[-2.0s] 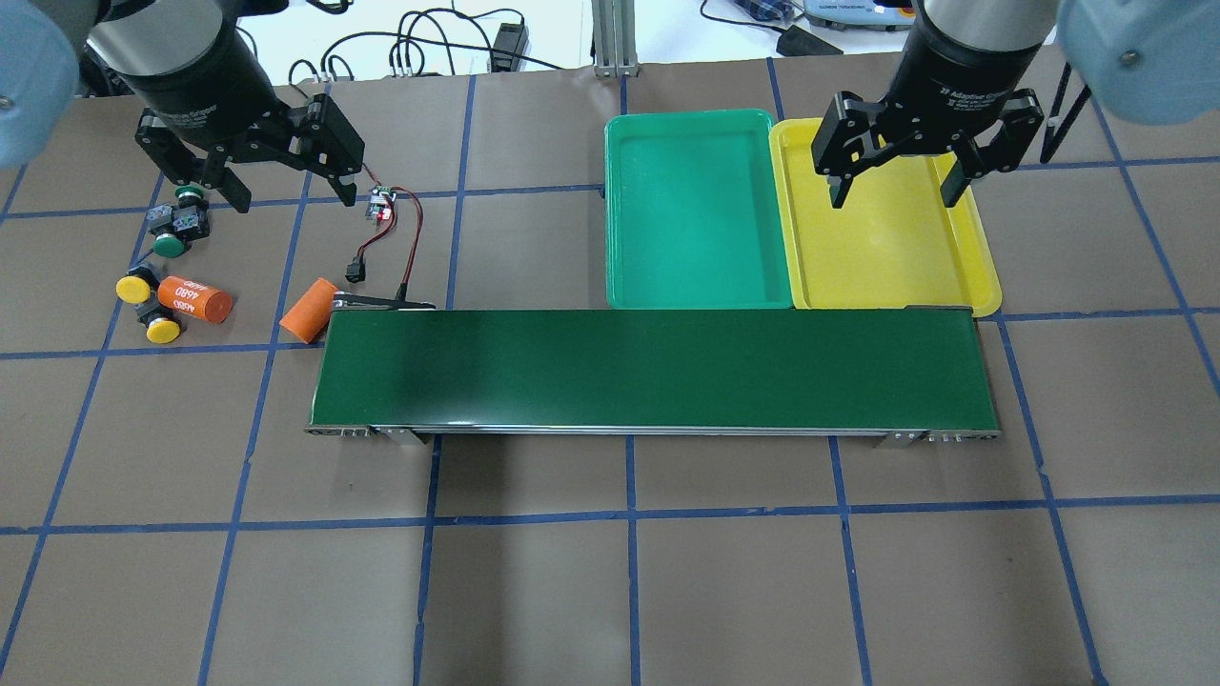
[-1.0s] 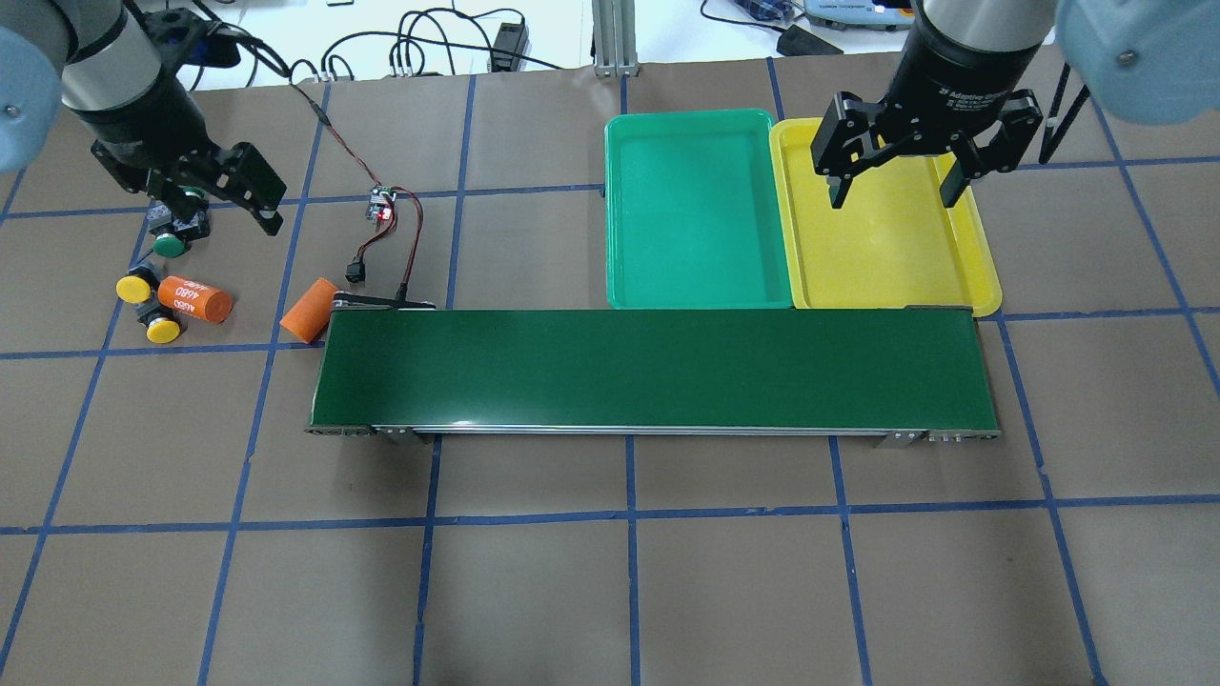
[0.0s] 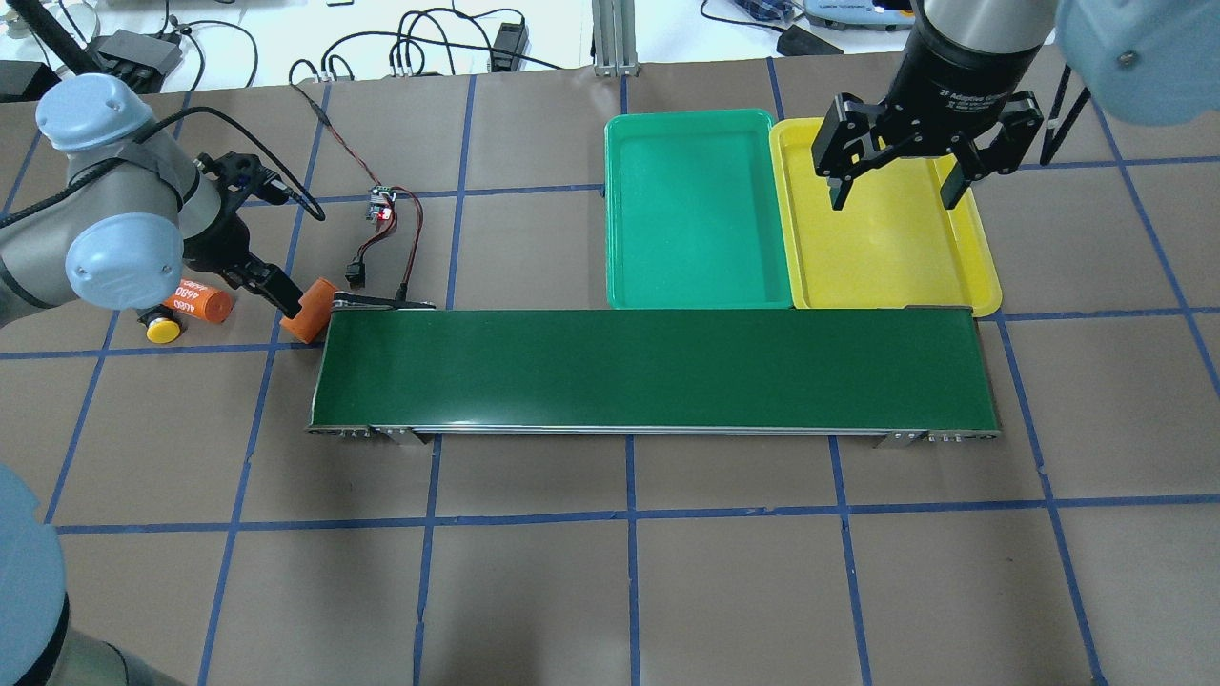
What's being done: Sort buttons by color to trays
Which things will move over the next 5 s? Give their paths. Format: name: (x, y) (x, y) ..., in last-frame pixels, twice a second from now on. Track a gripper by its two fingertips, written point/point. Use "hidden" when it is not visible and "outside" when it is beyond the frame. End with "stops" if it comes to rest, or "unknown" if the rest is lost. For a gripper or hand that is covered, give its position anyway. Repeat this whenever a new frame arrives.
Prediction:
plain orange cylinder: (309, 311) (309, 311) (308, 309) (300, 294) (292, 289) (335, 341) (375, 355) (398, 364) (413, 368) (423, 366) (436, 366)
robot's left gripper: (244, 283)/(295, 309) (265, 304)/(309, 329) (274, 313)/(314, 335) (277, 312)/(300, 325) (259, 292)/(275, 314) (300, 340)/(305, 373) (356, 349)/(357, 384) (376, 351)/(377, 387) (328, 296)/(336, 361) (218, 236)/(225, 298) (168, 266)/(171, 322)

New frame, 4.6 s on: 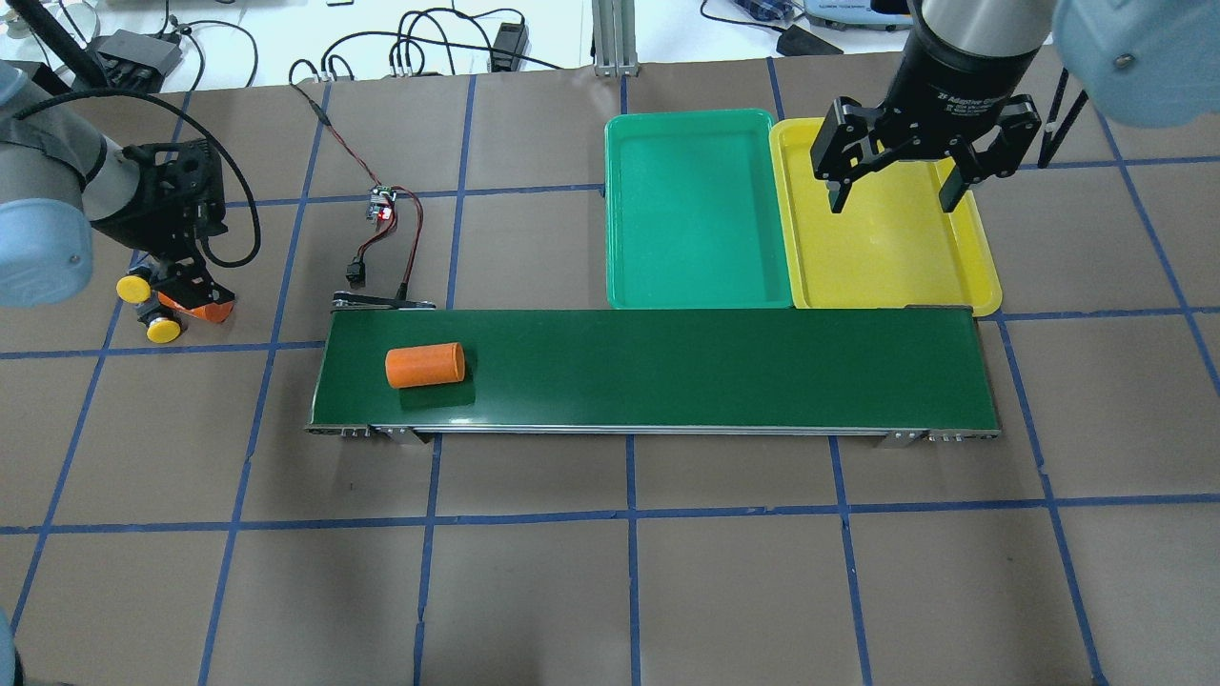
plain orange cylinder: (425, 366) (440, 366) (455, 366) (467, 366) (480, 366) (492, 366) (505, 366) (518, 366) (530, 365) (543, 365) (555, 364)
orange cylinder with white numbers: (194, 299) (194, 299) (195, 299) (200, 299) (204, 298) (204, 299) (196, 300) (193, 301) (229, 306) (285, 314) (339, 329)
robot's left gripper: (196, 238)/(202, 298) (172, 276)/(174, 330) (185, 281)/(187, 334) (198, 273)/(198, 325) (210, 265)/(208, 318) (219, 269)/(217, 321) (224, 284)/(224, 319) (220, 287)/(220, 315) (223, 281)/(222, 310) (284, 261)/(282, 294) (377, 317)/(375, 353)
robot's right gripper: (838, 206)/(939, 206) (836, 208)/(937, 209) (835, 208)/(936, 210) (831, 218)/(931, 219) (833, 228)/(932, 227) (844, 287)/(934, 275) (877, 339)/(955, 318) (890, 365)/(955, 334) (907, 374)/(943, 319) (915, 385)/(922, 321) (921, 396)/(906, 323)

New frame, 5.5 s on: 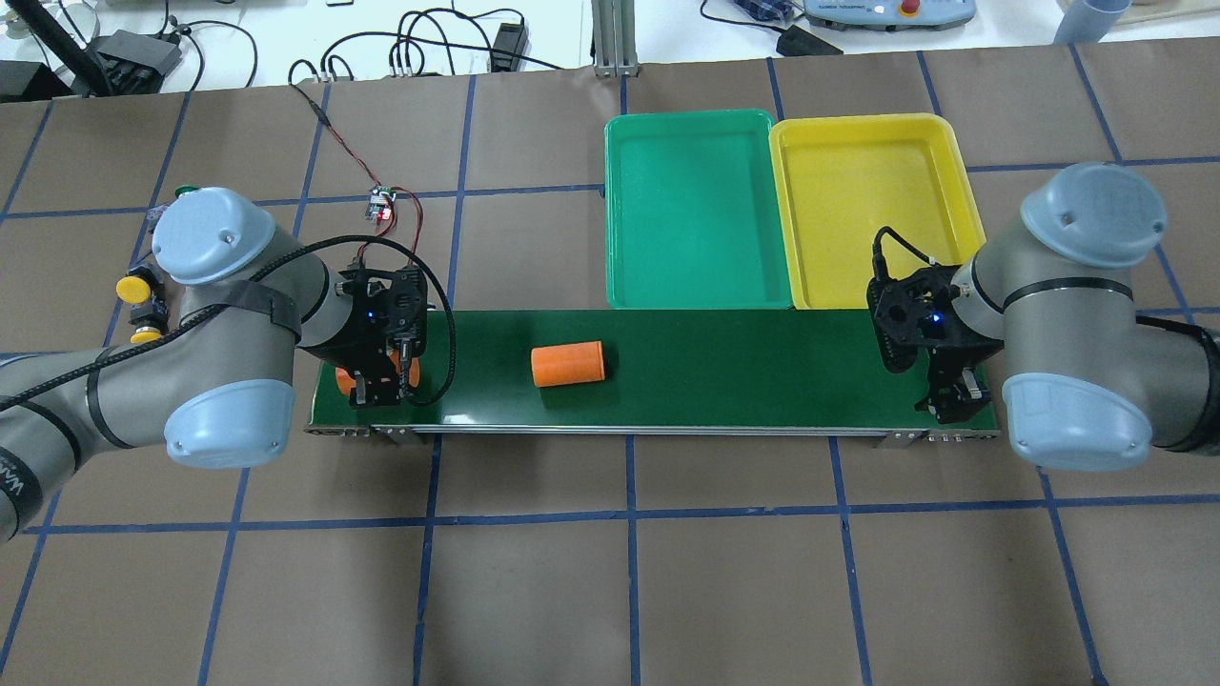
plain orange cylinder: (568, 364) (582, 364) (596, 364) (608, 364) (622, 364) (634, 364) (648, 364) (660, 364) (671, 364) (688, 364) (702, 364)
orange cylinder with white numbers: (377, 373) (399, 374) (411, 367) (423, 358) (437, 360) (449, 358) (461, 358) (472, 359) (482, 360) (499, 358) (513, 358)
yellow push button: (139, 280) (139, 280) (139, 280) (139, 280) (139, 280) (135, 282) (135, 282) (126, 279) (125, 269) (194, 256) (297, 310)
robot's left gripper: (411, 352)/(410, 389) (372, 292)/(387, 357) (202, 192)/(234, 247) (145, 184)/(187, 222) (94, 251)/(151, 266) (89, 279)/(152, 280) (108, 282)/(164, 281) (132, 284)/(154, 283) (130, 268)/(152, 268) (211, 257)/(232, 263) (306, 317)/(328, 324)

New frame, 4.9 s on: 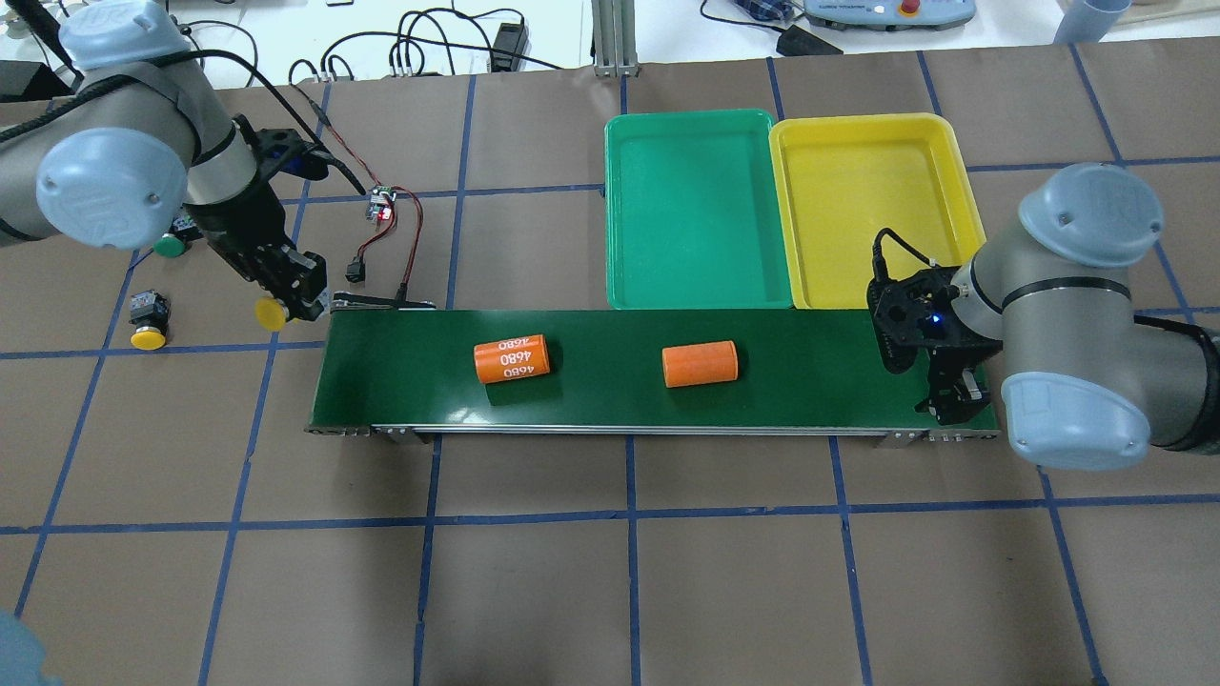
plain orange cylinder: (700, 364) (714, 364) (728, 364) (741, 364) (754, 364) (771, 364) (786, 364) (801, 364) (816, 364) (831, 364) (846, 364)
orange cylinder with white numbers: (511, 358) (525, 358) (539, 358) (550, 360) (563, 360) (580, 360) (595, 360) (610, 360) (625, 360) (639, 360) (654, 360)
yellow push button: (280, 299) (365, 352) (420, 369) (447, 377) (459, 377) (475, 377) (491, 377) (505, 377) (520, 377) (534, 377) (549, 377)
yellow push button: (149, 322) (149, 322) hidden hidden (149, 322) (149, 322) (144, 314) (137, 304) (184, 300) (324, 308) (416, 335)
robot's left gripper: (293, 304)/(313, 312) (375, 355)/(398, 359) (419, 359)/(447, 362) (358, 313)/(425, 316) (196, 261)/(260, 259) (110, 284)/(174, 278) (111, 313)/(172, 304) (138, 318)/(169, 313) (166, 278)/(193, 273) (318, 284)/(347, 280) (422, 338)/(453, 335)

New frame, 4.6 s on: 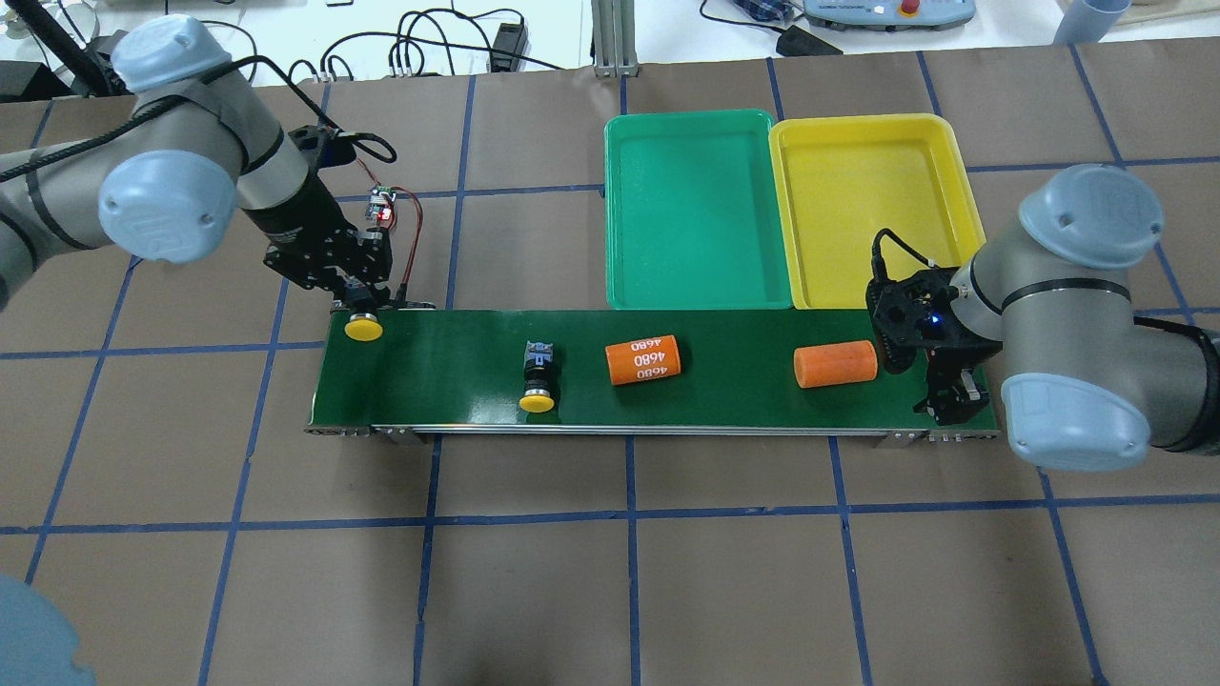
plain orange cylinder: (835, 364) (850, 364) (865, 364) (879, 364) (895, 366) (910, 366) (925, 366) (940, 366) (954, 366) (966, 366) (980, 366)
orange cylinder with white numbers: (642, 360) (658, 360) (672, 360) (686, 360) (702, 360) (716, 360) (730, 360) (744, 360) (758, 360) (769, 360) (784, 360)
yellow push button: (538, 377) (553, 377) (567, 377) (579, 377) (595, 377) (609, 377) (623, 377) (637, 377) (651, 377) (662, 377) (678, 377)
yellow push button: (362, 311) (436, 344) (475, 357) (494, 358) (508, 360) (523, 360) (538, 360) (550, 360) (563, 360) (576, 360) (590, 360)
green push button: hidden (191, 211) (191, 211) (191, 211) (191, 211) (191, 211) (191, 211) (191, 211) (200, 213) (207, 210) (237, 210)
robot's left gripper: (353, 300)/(382, 297) (440, 346)/(471, 343) (447, 336)/(493, 334) (291, 275)/(364, 263) (157, 226)/(225, 213) (143, 183)/(205, 173) (156, 183)/(214, 177) (165, 204)/(220, 198) (189, 214)/(223, 210) (204, 209)/(224, 206) (228, 195)/(250, 192)

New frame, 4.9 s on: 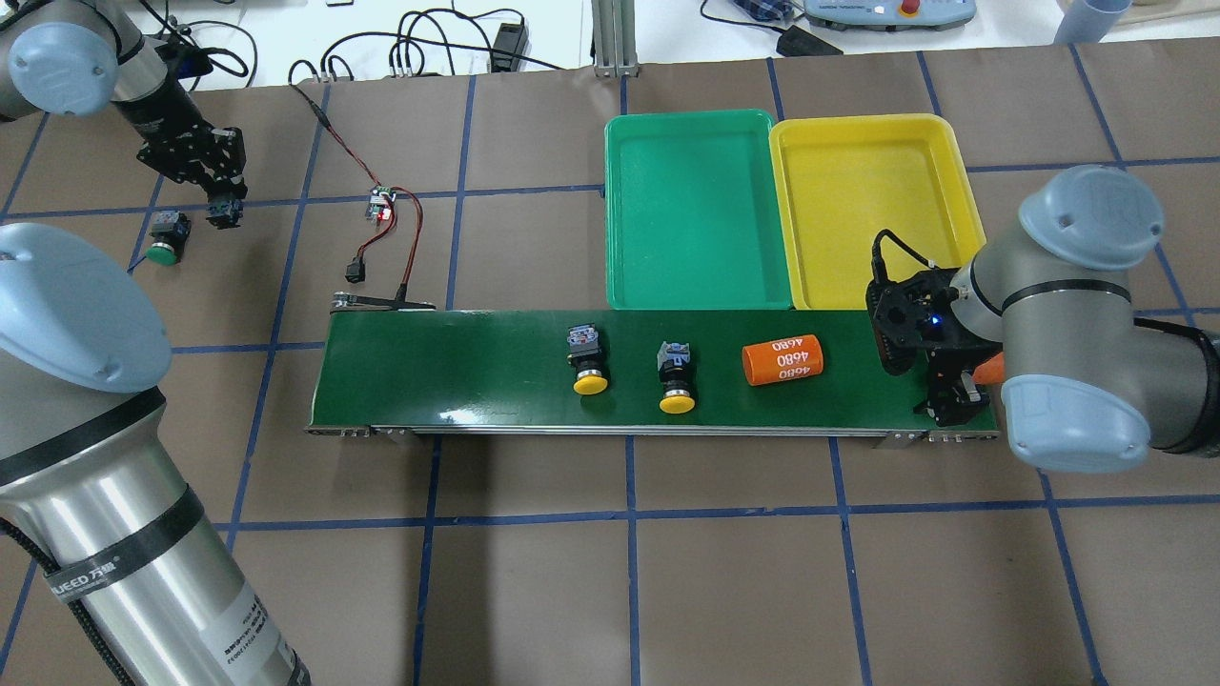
plain orange cylinder: (980, 366) hidden hidden hidden (1179, 458) (1194, 463) (1210, 468) stops
orange cylinder with white numbers: (782, 360) (797, 359) (811, 358) (824, 358) (835, 358) (847, 360) (859, 361) (871, 362) (884, 361) (896, 360) (912, 361)
yellow push button: (675, 377) (690, 377) (705, 377) (718, 377) (729, 377) (744, 377) (758, 377) (773, 377) (787, 377) (801, 377) (817, 377)
yellow push button: (587, 360) (601, 360) (615, 360) (628, 360) (639, 360) (654, 360) (669, 360) (682, 360) (695, 360) (708, 360) (724, 360)
green push button: (223, 198) (298, 261) (371, 322) (420, 354) (453, 361) (472, 363) (491, 365) (507, 366) (520, 366) (532, 366) (548, 366)
green push button: (166, 238) (166, 238) (166, 238) hidden hidden hidden hidden (167, 237) (171, 234) (174, 231) (231, 267)
robot's left gripper: (223, 197)/(244, 193) (295, 229)/(319, 224) (367, 316)/(394, 311) (422, 349)/(447, 345) (449, 356)/(476, 353) (316, 293)/(385, 279) (141, 235)/(205, 222) (120, 229)/(179, 222) (139, 239)/(193, 233) (175, 236)/(201, 232) (242, 272)/(268, 267)
robot's right gripper: (919, 406)/(900, 334) (919, 406)/(900, 334) (919, 407)/(899, 335) (919, 408)/(899, 335) (919, 408)/(899, 335) (917, 409)/(898, 337) (912, 412)/(898, 341) (912, 396)/(914, 325) (906, 384)/(936, 321) (889, 379)/(952, 343) (882, 369)/(961, 363)

